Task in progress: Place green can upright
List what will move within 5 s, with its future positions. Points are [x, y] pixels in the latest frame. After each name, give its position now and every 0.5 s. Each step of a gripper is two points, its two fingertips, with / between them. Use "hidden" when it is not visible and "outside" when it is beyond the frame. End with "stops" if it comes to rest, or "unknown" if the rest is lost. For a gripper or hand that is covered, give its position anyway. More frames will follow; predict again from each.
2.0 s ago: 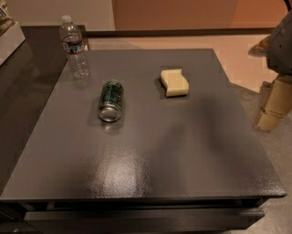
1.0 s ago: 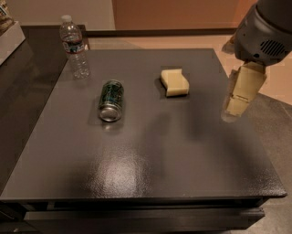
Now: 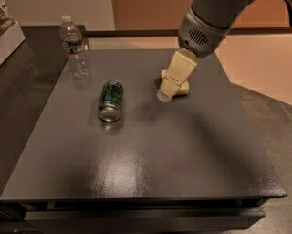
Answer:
robot gripper: [162, 100]/[190, 47] [138, 96]/[181, 53] [120, 93]/[179, 61] [114, 89]/[180, 64] [107, 87]/[176, 66] [98, 86]/[170, 68] [90, 85]/[163, 70] [81, 87]/[154, 76] [72, 90]/[145, 81] [74, 92]/[144, 86] [75, 95]/[144, 89]

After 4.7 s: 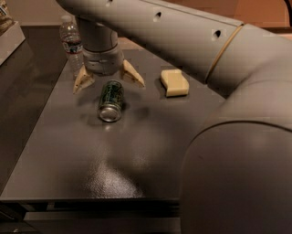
green can: [111, 101] [111, 101] [111, 101] [111, 101] [115, 95] [120, 88] [124, 88] [126, 89] [120, 80] [112, 69] [108, 68]
robot gripper: [75, 93]/[144, 87] [76, 95]/[144, 91] [86, 101]/[136, 97] [97, 105]/[128, 101] [100, 97]/[129, 95] [103, 88]/[134, 86] [107, 90]/[135, 82] [109, 93]/[132, 80] [102, 81]/[122, 69] [94, 69]/[112, 60] [89, 67]/[107, 58]

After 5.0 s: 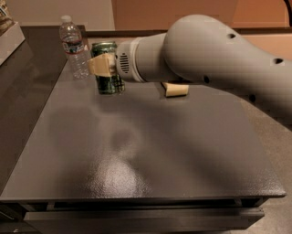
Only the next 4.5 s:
green can: [108, 68] [106, 69] [105, 71] [106, 78] [107, 84] [107, 90] [107, 94] [107, 97] [106, 99] [105, 101]
robot gripper: [89, 67]/[107, 58] [88, 69]/[106, 60] [87, 70]/[105, 62] [89, 78]/[108, 67] [91, 87]/[110, 73] [92, 95]/[110, 78] [91, 99]/[109, 81] [92, 101]/[110, 84] [90, 103]/[109, 85] [89, 104]/[108, 86]

